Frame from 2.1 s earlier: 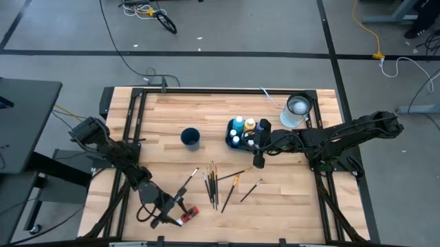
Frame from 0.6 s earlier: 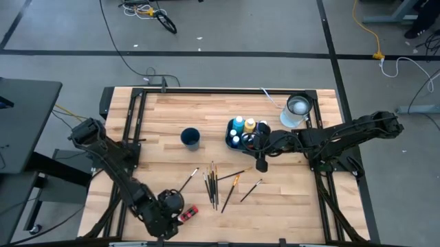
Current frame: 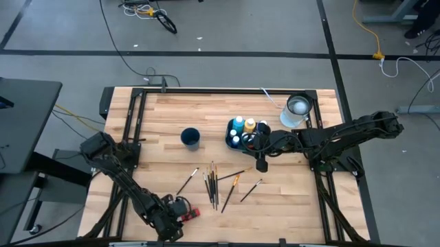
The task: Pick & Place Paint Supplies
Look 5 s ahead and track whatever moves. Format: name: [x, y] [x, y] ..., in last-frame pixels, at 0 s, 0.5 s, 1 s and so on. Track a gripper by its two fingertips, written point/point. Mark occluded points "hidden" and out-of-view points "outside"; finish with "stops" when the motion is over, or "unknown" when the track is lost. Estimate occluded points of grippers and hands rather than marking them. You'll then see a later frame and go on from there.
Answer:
red paint bottle with white cap: [189, 215] [192, 215] [213, 195] [225, 175] [232, 165] [238, 156] [237, 152] [236, 151] [234, 142] [234, 146] [234, 152]
robot's left gripper: [181, 216]/[184, 225] [184, 213]/[185, 219] [205, 191]/[205, 198] [216, 166]/[215, 172] [229, 147]/[225, 150] [233, 142]/[229, 144] [236, 141]/[231, 143] [227, 135]/[225, 143] [216, 128]/[218, 139] [225, 141]/[225, 150] [233, 147]/[233, 156]
robot's right gripper: [243, 152]/[243, 145] [242, 152]/[243, 145] [236, 161]/[234, 154] [234, 168]/[232, 161] [232, 159]/[232, 154] [232, 157]/[232, 151] [234, 160]/[233, 155] [235, 162]/[235, 157] [231, 151]/[231, 145] [230, 154]/[229, 147] [232, 158]/[231, 151]

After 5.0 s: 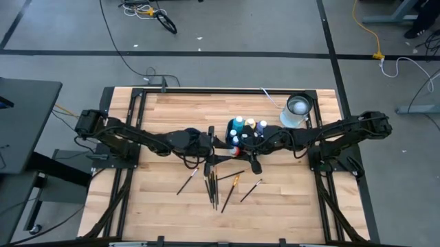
red paint bottle with white cap: [234, 152] [234, 150] [234, 149] [234, 148] [233, 148] [234, 147] [240, 143] [241, 143] stops
robot's left gripper: [233, 147]/[233, 156] [234, 142]/[235, 151] [233, 141]/[234, 150] [233, 141]/[234, 150] [233, 143]/[234, 149] [232, 144]/[233, 150] [241, 140]/[243, 146] [239, 137]/[241, 142] [239, 137]/[242, 143] [240, 138]/[243, 147] [221, 155]/[224, 163]
robot's right gripper: [232, 158]/[231, 151] [232, 158]/[231, 151] [232, 156]/[231, 149] [231, 155]/[231, 149] [232, 156]/[231, 148] [248, 150]/[248, 141] [254, 146]/[255, 138] stops

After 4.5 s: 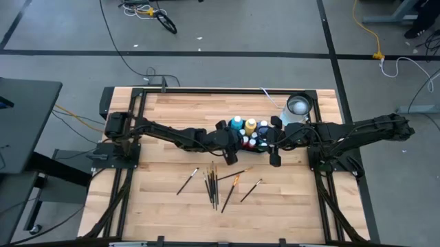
robot's left gripper: [240, 138]/[243, 147] [221, 155]/[224, 163] [202, 167]/[206, 173] [199, 166]/[202, 170] [198, 165]/[201, 170] [197, 164]/[200, 169] [196, 166]/[197, 169] [205, 159]/[205, 159] [191, 117]/[191, 117] [192, 108]/[192, 108] [199, 118]/[199, 118]

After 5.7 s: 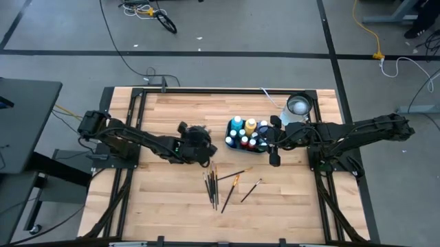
thin black paintbrush with silver ferrule: [252, 190] [252, 190] [252, 190] [250, 189] [247, 187] [242, 184] [230, 178] [224, 175] [221, 173] [220, 171] [220, 169]
robot's left gripper: [207, 128]/[211, 131] [216, 159]/[219, 164] [216, 162]/[219, 167] [216, 160]/[219, 165] [216, 160]/[219, 165] [216, 159]/[219, 164] [223, 165]/[225, 169] [227, 162]/[229, 166] [229, 160]/[231, 165] [228, 155]/[230, 160] [227, 154]/[229, 159]
robot's right gripper: [254, 145]/[254, 138] [253, 145]/[254, 137] [263, 167]/[262, 159] [261, 184]/[258, 177] [261, 182]/[259, 176] [259, 182]/[258, 182] [242, 168]/[242, 168] [234, 165]/[234, 165] [231, 159]/[231, 159] stops

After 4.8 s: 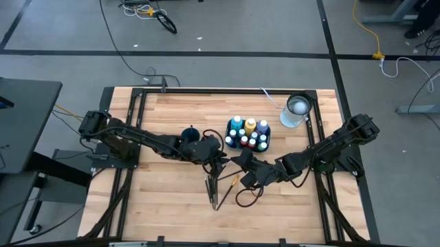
thin black paintbrush with silver ferrule: [220, 170] [220, 167] [220, 166] [220, 164] [215, 156] [204, 143] [195, 132] [193, 132] stops
robot's left gripper: [227, 155]/[229, 160] [229, 152]/[231, 157] [227, 154]/[230, 159] [228, 156]/[228, 157] [225, 144]/[225, 144] [204, 123]/[204, 124] [200, 121]/[200, 122] [196, 125]/[197, 126] stops
robot's right gripper: [231, 158]/[231, 158] [231, 155]/[231, 155] [230, 154]/[230, 154] [230, 151]/[230, 151] [238, 138]/[238, 136] [227, 146]/[227, 144] [221, 157]/[220, 155] [220, 163]/[219, 157] [227, 180]/[224, 174] [237, 187]/[234, 182] [238, 181]/[236, 175]

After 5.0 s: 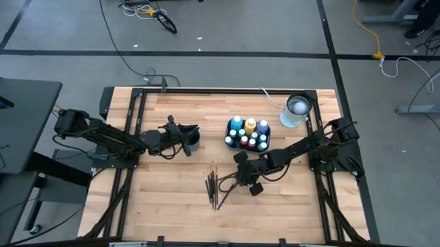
black paintbrush with wide orange tip: [228, 193] [228, 193] [222, 189] [216, 185] [211, 181] [206, 178] [204, 175] [202, 169] [200, 162] [201, 158] [200, 142]
robot's left gripper: [198, 126]/[199, 128] [198, 126]/[199, 128] [198, 126]/[200, 128] [200, 130]/[201, 132] [204, 146]/[202, 151] [211, 151]/[210, 157] [212, 157]/[211, 163] [211, 156]/[211, 162] [211, 155]/[211, 161] [211, 155]/[211, 156] [210, 137]/[211, 138]
robot's right gripper: [238, 181]/[236, 175] [241, 181]/[239, 177] [241, 180]/[241, 180] [236, 174]/[236, 174] [220, 160]/[220, 160] [215, 160]/[215, 160] [218, 160]/[218, 160] [217, 153]/[217, 153] [215, 147]/[215, 147] stops

